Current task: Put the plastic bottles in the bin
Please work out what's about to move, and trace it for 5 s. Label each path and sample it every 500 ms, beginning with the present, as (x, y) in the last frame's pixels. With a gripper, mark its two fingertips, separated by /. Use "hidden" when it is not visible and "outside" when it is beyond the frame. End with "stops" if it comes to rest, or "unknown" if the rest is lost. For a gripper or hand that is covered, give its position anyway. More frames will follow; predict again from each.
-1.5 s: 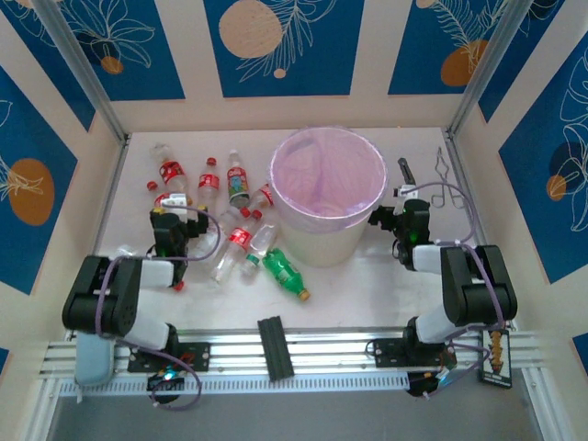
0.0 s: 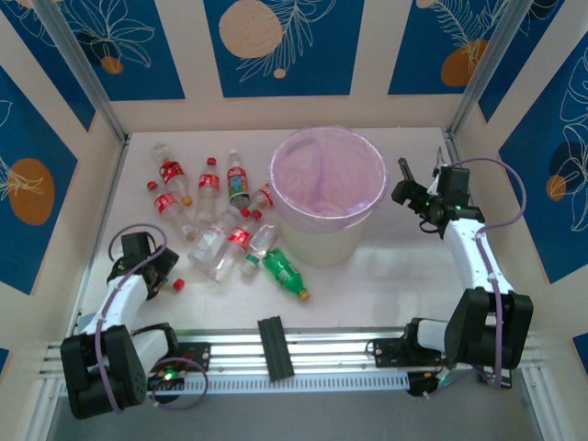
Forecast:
white bottle with red cap: (147, 267) (153, 231) (159, 195) (178, 172) (215, 169) (253, 167) (273, 146) (307, 123) (324, 157) (319, 190) hidden
robot's left gripper: (152, 283)/(168, 259) (152, 282)/(162, 267) (149, 253)/(158, 239) (209, 178)/(219, 174) (264, 178)/(272, 179) (265, 176)/(272, 178) (249, 172)/(271, 181) (245, 174)/(267, 177) (266, 168)/(280, 169) stops
robot's right gripper: (401, 193)/(429, 209) (406, 181)/(433, 198) (410, 162)/(438, 176) (335, 132)/(362, 126) (255, 150)/(277, 145) (245, 147)/(259, 146) (253, 133)/(264, 131) (302, 87)/(314, 86) (310, 147)/(324, 142) (304, 187)/(316, 180) (304, 207)/(318, 199)

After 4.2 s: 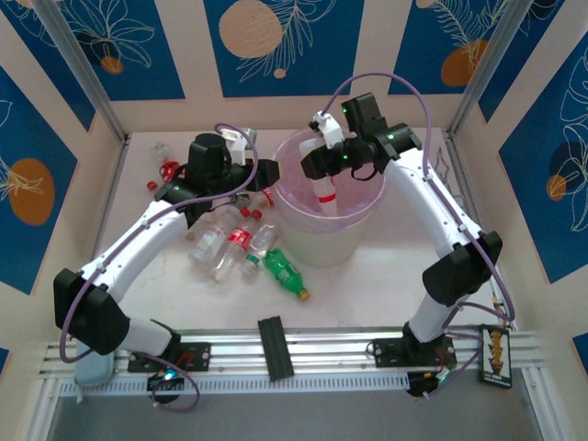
white bottle with red cap: (320, 179) (318, 197) hidden hidden hidden hidden hidden hidden hidden hidden hidden
cola bottle with red cap: (173, 211) (173, 211) (173, 211) (173, 211) (173, 211) (173, 211) (173, 211) (175, 206) (181, 183) (187, 161) (220, 153)
robot's left gripper: (267, 167)/(280, 168) (269, 166)/(282, 167) (270, 165)/(281, 166) (270, 165)/(281, 166) (252, 165)/(280, 168) (161, 191)/(191, 177) (164, 234)/(185, 213) (173, 239)/(190, 222) (175, 235)/(187, 222) (169, 196)/(184, 188) (237, 176)/(253, 180)
robot's right gripper: (305, 168)/(317, 162) (304, 192)/(316, 184) (303, 209)/(320, 198) (300, 203)/(323, 189) (316, 156)/(344, 143) (324, 157)/(352, 148) (338, 158)/(368, 151) (341, 163)/(371, 156) (342, 164)/(371, 157) (320, 156)/(347, 147) (268, 144)/(290, 138)

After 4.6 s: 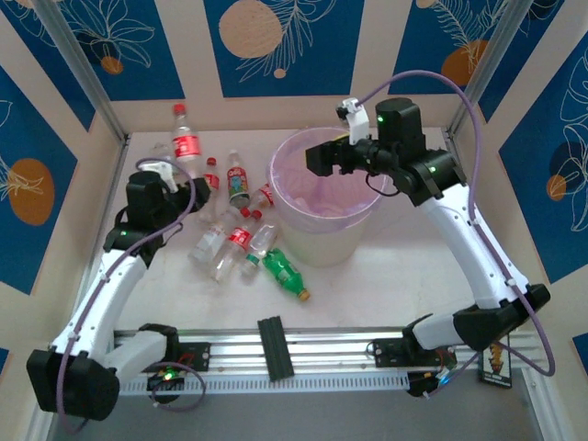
cola bottle with red cap: (188, 156) (228, 152) (267, 147) (277, 125) (324, 112) (319, 146) (314, 180) (309, 201) stops
robot's left gripper: (187, 188)/(204, 183) (246, 178)/(262, 184) (254, 179)/(269, 186) (245, 164)/(272, 178) (268, 159)/(288, 165) (276, 159)/(289, 162) (274, 159)/(288, 162) (274, 159)/(287, 161) (274, 159)/(287, 161) (254, 159)/(286, 165) (161, 147)/(193, 134)
robot's right gripper: (307, 154)/(334, 143) (261, 142)/(283, 136) (255, 133)/(270, 133) (271, 101)/(284, 101) (316, 92)/(333, 88) (308, 154)/(324, 146) (301, 192)/(315, 185) (292, 207)/(310, 197) (292, 199)/(315, 184) (308, 167)/(334, 151) (326, 152)/(352, 142)

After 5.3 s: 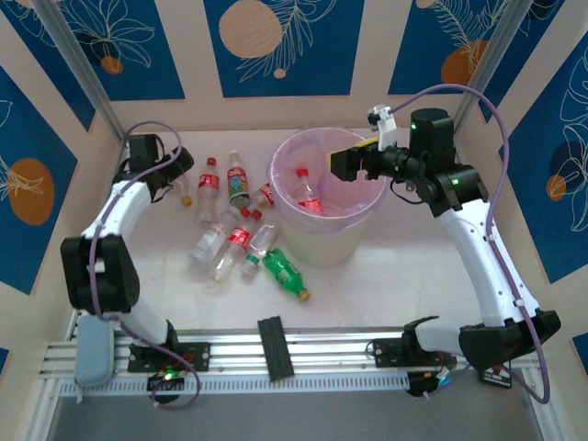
cola bottle with yellow cap: (171, 172) (172, 172) (173, 173) (188, 149) (204, 126) (235, 143) (253, 150) (256, 151) (273, 152) (300, 155) (327, 157)
robot's left gripper: (158, 178)/(184, 160) (169, 194)/(192, 177) (171, 192)/(189, 179) (170, 187)/(186, 175) (199, 149)/(217, 143) (240, 164)/(257, 166) (250, 169)/(266, 173) (249, 169)/(266, 174) (233, 162)/(263, 172) (257, 154)/(280, 161) (277, 154)/(288, 157)
robot's right gripper: (329, 157)/(356, 147) (334, 162)/(361, 152) (335, 165)/(363, 155) (335, 165)/(364, 155) (310, 143)/(338, 135) (255, 120)/(279, 115) (242, 114)/(264, 115) (243, 117)/(259, 118) (263, 89)/(280, 87) (349, 66)/(370, 65) (314, 123)/(334, 116)

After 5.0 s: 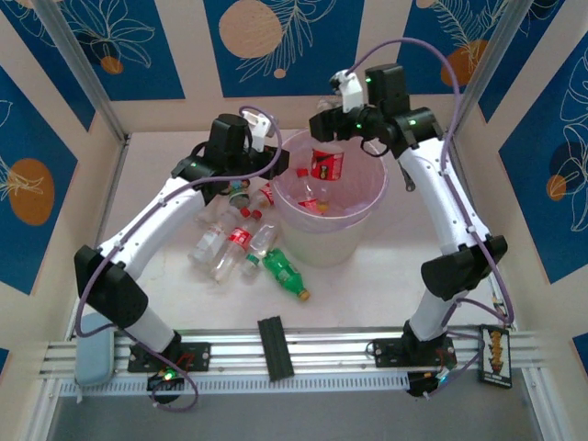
cola bottle with yellow cap: (327, 157) (323, 176) (320, 192) (324, 196) stops
cola bottle with red cap: (211, 192) (211, 192) (211, 192) (211, 192) (211, 192) (211, 192) (211, 192) (211, 192) (210, 189) (203, 166) (225, 145)
robot's left gripper: (277, 154)/(288, 157) (282, 153)/(290, 155) (282, 152)/(289, 154) (282, 151)/(290, 153) (282, 151)/(292, 153) (259, 144)/(290, 153) (185, 179)/(213, 173) (194, 208)/(218, 202) (195, 214)/(215, 210) (195, 206)/(210, 203) (214, 168)/(230, 167)
robot's right gripper: (313, 124)/(334, 118) (303, 172)/(320, 163) (299, 183)/(318, 173) (295, 186)/(320, 173) (303, 158)/(331, 143) (330, 144)/(360, 137) (342, 151)/(372, 149) (348, 152)/(378, 152) (352, 154)/(382, 154) (353, 154)/(382, 155) (311, 134)/(338, 128)

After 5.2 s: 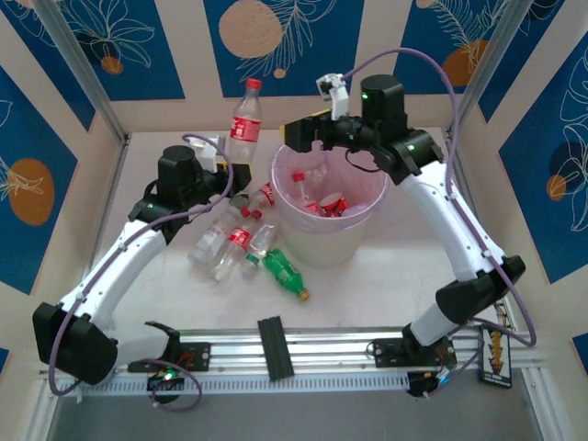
cola bottle with red cap: (243, 137) (258, 139) (258, 136) (277, 128) (309, 117) (331, 140) (338, 166) (338, 182) (339, 187) (339, 191) (339, 194)
robot's left gripper: (233, 165)/(248, 167) (250, 169)/(264, 173) (249, 169)/(265, 173) (242, 160)/(268, 170) (263, 161)/(283, 169) (276, 158)/(289, 163) stops
robot's right gripper: (283, 130)/(308, 120) (250, 120)/(272, 114) (249, 124)/(262, 121) (252, 103)/(264, 98) (307, 73)/(321, 67) (325, 125)/(342, 116) (328, 155)/(344, 143) (326, 182)/(340, 170) (321, 193)/(334, 181) (316, 193)/(335, 178) (317, 170)/(343, 151)

